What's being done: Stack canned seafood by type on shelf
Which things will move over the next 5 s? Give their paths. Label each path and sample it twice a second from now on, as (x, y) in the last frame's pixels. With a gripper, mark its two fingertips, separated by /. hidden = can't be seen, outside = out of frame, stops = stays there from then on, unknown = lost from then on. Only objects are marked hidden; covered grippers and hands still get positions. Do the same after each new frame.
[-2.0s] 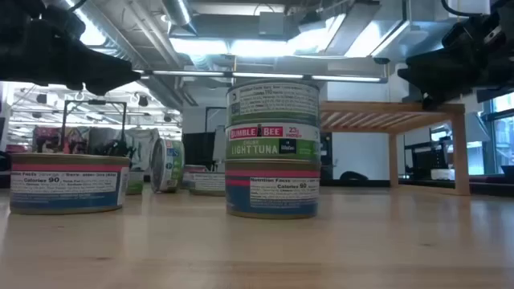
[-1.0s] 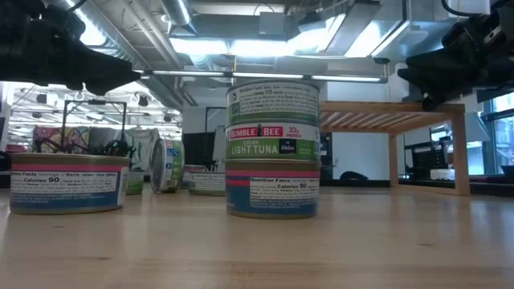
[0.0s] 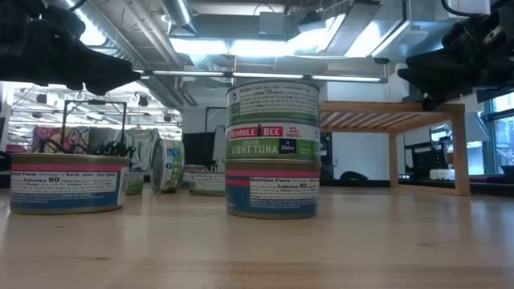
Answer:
green and white tuna can: (167, 166) (167, 166) (167, 166) (167, 166) (167, 166) (167, 166) (167, 166) (167, 166) (167, 166) (167, 165) (174, 149)
robot's left gripper: (141, 76)/(132, 67) (142, 57)/(133, 46) (141, 48)/(132, 34) (141, 49)/(132, 32) (158, 64)/(149, 49) (181, 78)/(165, 74) (186, 112)/(162, 118) (181, 137)/(156, 147) (182, 140)/(157, 150) (175, 159)/(153, 166) (175, 153)/(163, 157)

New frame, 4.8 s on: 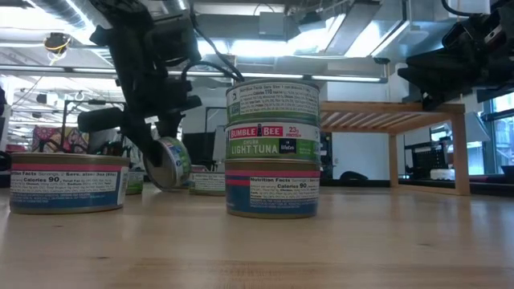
green and white tuna can: (167, 164) (185, 126) (230, 71) (281, 11) (289, 45) (292, 75) (280, 93) (275, 99) hidden hidden hidden
robot's left gripper: (171, 160)/(158, 165) (188, 125)/(178, 128) (223, 73)/(216, 66) (280, 20)/(280, 7) (295, 59)/(299, 47) (289, 79)/(293, 67) (274, 96)/(279, 86) (272, 107)/(278, 96) (271, 111)/(278, 100) (266, 119)/(278, 101) (265, 117)/(276, 98)
robot's right gripper: (405, 64)/(397, 74) (405, 62)/(397, 73) (405, 61)/(397, 71) (404, 45)/(397, 54) (405, 20)/(402, 27) (378, 22)/(378, 26) (318, 28)/(321, 30) (282, 62)/(286, 62) (277, 80)/(281, 80) (277, 81)/(281, 81) (281, 84)/(286, 84)

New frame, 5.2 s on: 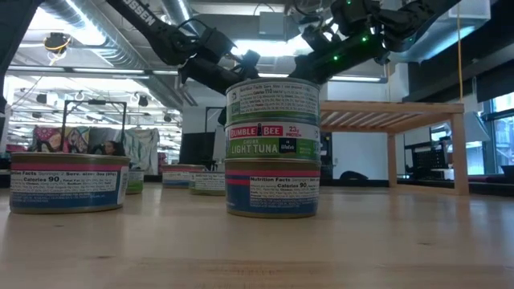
robot's left gripper: (265, 117)/(276, 97) (266, 115)/(276, 95) (265, 115)/(275, 95) (257, 117)/(266, 97) (257, 104)/(263, 85) (242, 58)/(245, 40) (226, 43)/(221, 18) (210, 67)/(206, 45) (228, 35)/(206, 12) (245, 62)/(207, 66) (239, 74)/(219, 78)
robot's right gripper: (282, 86)/(286, 85) (287, 94)/(291, 93) (290, 98)/(295, 96) (292, 97)/(297, 95) (297, 86)/(302, 85) (307, 67)/(311, 67) (306, 34)/(304, 41) (330, 32)/(322, 41) (340, 47)/(333, 61) (333, 89)/(336, 106) (325, 85)/(329, 104)

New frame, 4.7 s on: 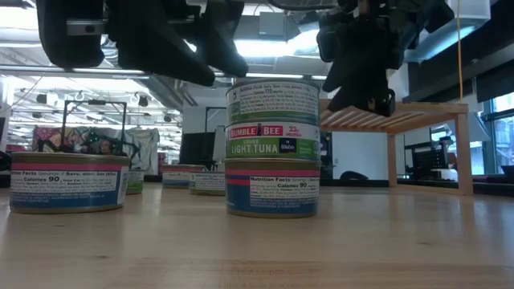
green and white tuna can: (273, 102) (273, 102) (273, 102) (273, 102) (273, 102) (278, 102) (264, 92) (244, 79) (208, 108) (134, 241) (120, 249)
robot's left gripper: (243, 74)/(212, 81) (238, 75)/(220, 79) (238, 74)/(220, 79) (237, 80)/(219, 86) (232, 84)/(220, 87) (237, 97)/(227, 101) (233, 99)/(222, 103) (222, 102)/(220, 103) (215, 113)/(215, 113) (225, 83)/(225, 83) (218, 56)/(216, 54)
robot's right gripper: (327, 90)/(331, 108) (324, 85)/(329, 104) (318, 90)/(336, 128) (299, 68)/(315, 117) (296, 70)/(313, 118) (296, 70)/(313, 118) (299, 51)/(315, 106) (299, 53)/(318, 107) (291, 54)/(309, 107) (297, 49)/(308, 104) (308, 44)/(307, 99)

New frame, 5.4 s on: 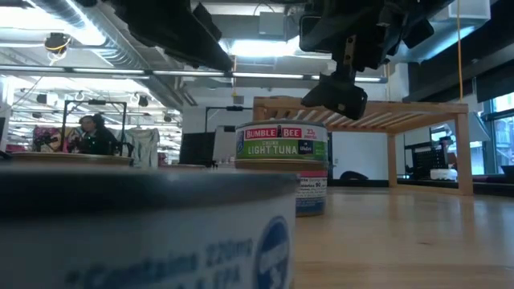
robot's left gripper: (228, 69)/(224, 65) (195, 48)/(183, 12) (135, 4)/outside (79, 79)/(70, 5) (57, 110)/(44, 39) (62, 109)/(44, 38) (15, 107)/outside (10, 131)/outside outside (32, 190)/(18, 131) (33, 221)/(23, 178)
robot's right gripper: (307, 51)/(306, 103) (313, 38)/(302, 91) (320, 50)/(304, 97) (372, 50)/(318, 78) (385, 49)/(318, 52) (356, 32)/(305, 37) (387, 1)/(317, 10) (414, 41)/(326, 28) (427, 38)/(331, 26) (428, 49)/(328, 32) (415, 101)/(316, 58)

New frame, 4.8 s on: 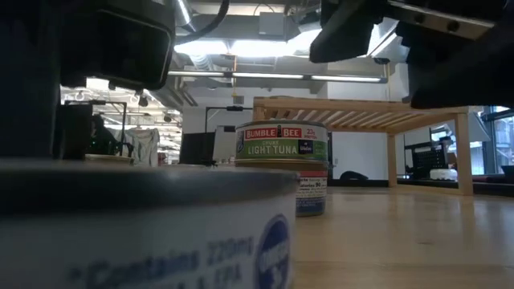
green and white tuna can: (120, 249) (135, 246) (177, 210) (220, 173) (253, 152) (267, 153) (270, 155) stops
robot's left gripper: (25, 220)/(11, 173) (38, 202)/(35, 187) (81, 190)/(81, 189) (167, 189)/(167, 189) (187, 190)/(187, 190) (199, 189)/(199, 189) stops
robot's right gripper: (417, 99)/(317, 58) (413, 102)/(315, 60) (408, 92)/(312, 51) (432, 92)/(322, 50) (431, 144)/(323, 88) (418, 152)/(316, 90) (390, 114)/(300, 56) (387, 90)/(288, 38) (392, 142)/(293, 79) (420, 172)/(308, 107) (402, 169)/(303, 96)

